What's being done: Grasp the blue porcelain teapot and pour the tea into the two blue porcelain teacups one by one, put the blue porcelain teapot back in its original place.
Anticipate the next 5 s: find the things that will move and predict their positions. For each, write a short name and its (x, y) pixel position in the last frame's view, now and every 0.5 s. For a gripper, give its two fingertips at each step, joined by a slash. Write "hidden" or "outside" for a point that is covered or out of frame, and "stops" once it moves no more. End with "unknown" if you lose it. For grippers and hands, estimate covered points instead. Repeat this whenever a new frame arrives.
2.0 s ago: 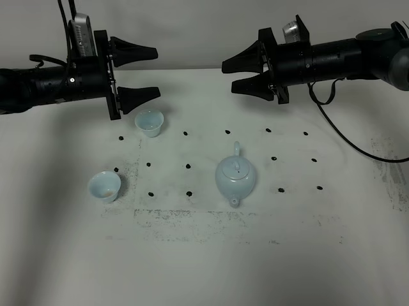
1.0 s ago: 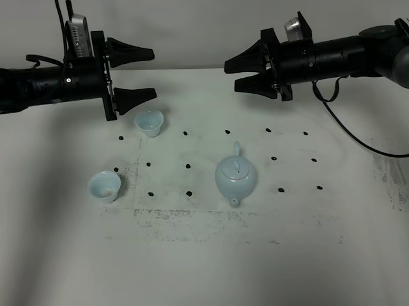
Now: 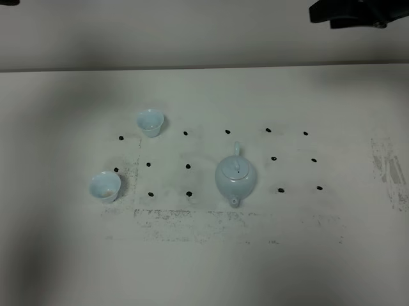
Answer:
right gripper: (310, 15)/(330, 24) outside outside outside outside outside (289, 40)/(299, 33) (262, 78)/(271, 70) (241, 112)/(250, 104) (232, 136)/(242, 127) (234, 145)/(246, 134)

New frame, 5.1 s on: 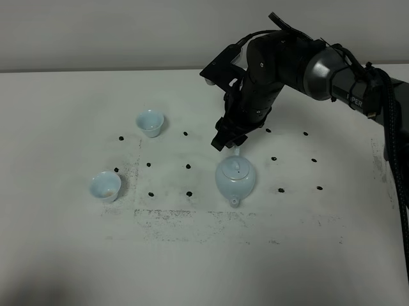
right gripper: (235, 146)/(247, 135) (240, 149)/(256, 135) (245, 151)/(265, 135) (247, 146)/(268, 130) (249, 141)/(271, 126) (255, 144)/(277, 129) (261, 147)/(284, 131) (259, 142)/(282, 127) (257, 143)/(280, 129) (259, 149)/(282, 135) (264, 148)/(288, 134)

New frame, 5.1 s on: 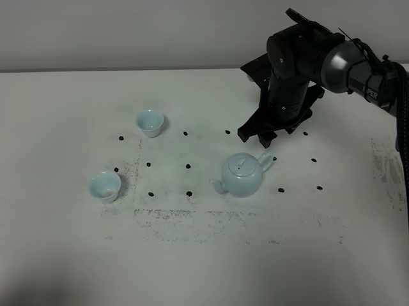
right gripper: (266, 147)/(290, 133) (273, 142)/(299, 132) (276, 151)/(305, 145) (277, 147)/(306, 141) (274, 144)/(303, 139) (271, 150)/(301, 145) (270, 157)/(302, 151) (273, 162)/(305, 156) (280, 161)/(312, 154) (288, 168)/(320, 160) (286, 182)/(317, 175)

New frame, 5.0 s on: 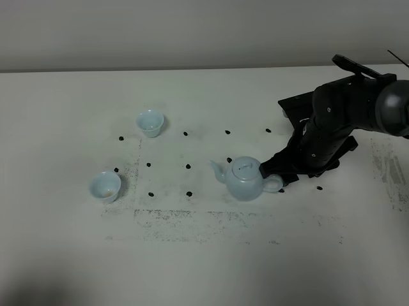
right gripper: (286, 184)/(316, 177) (281, 192)/(310, 183) (292, 179)/(322, 170) (324, 194)/(344, 189) (318, 206)/(333, 199) (313, 205)/(327, 196) (309, 201)/(324, 193) (306, 197)/(320, 189) (301, 198)/(315, 189) (296, 200)/(309, 191) (290, 201)/(304, 192)

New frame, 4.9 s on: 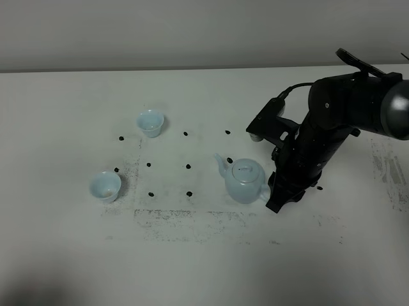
right gripper: (291, 202)/(304, 193) (284, 200)/(298, 191) (276, 200)/(289, 190) (276, 202)/(289, 192) (275, 203)/(289, 193) (275, 203)/(289, 193) (273, 203)/(288, 193) (273, 203)/(287, 193) (271, 203)/(286, 193) stops

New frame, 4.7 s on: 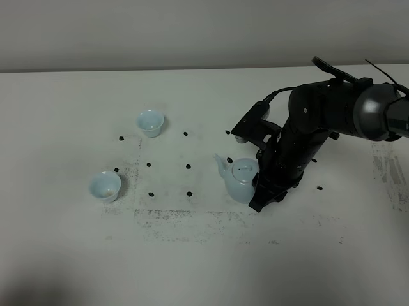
blue porcelain teapot: (245, 180) (245, 180) (245, 180) (245, 180) (245, 180) (244, 180) (244, 180) (244, 180) (242, 173) (231, 148) (219, 123)
right gripper: (270, 203)/(286, 194) (267, 204)/(283, 196) (264, 205)/(281, 197) (263, 205)/(279, 198) (265, 202)/(274, 197) (266, 201)/(271, 197) (267, 200)/(272, 196) (267, 200)/(272, 196) (264, 191)/(269, 187) (255, 164)/(260, 160) (245, 133)/(249, 129)

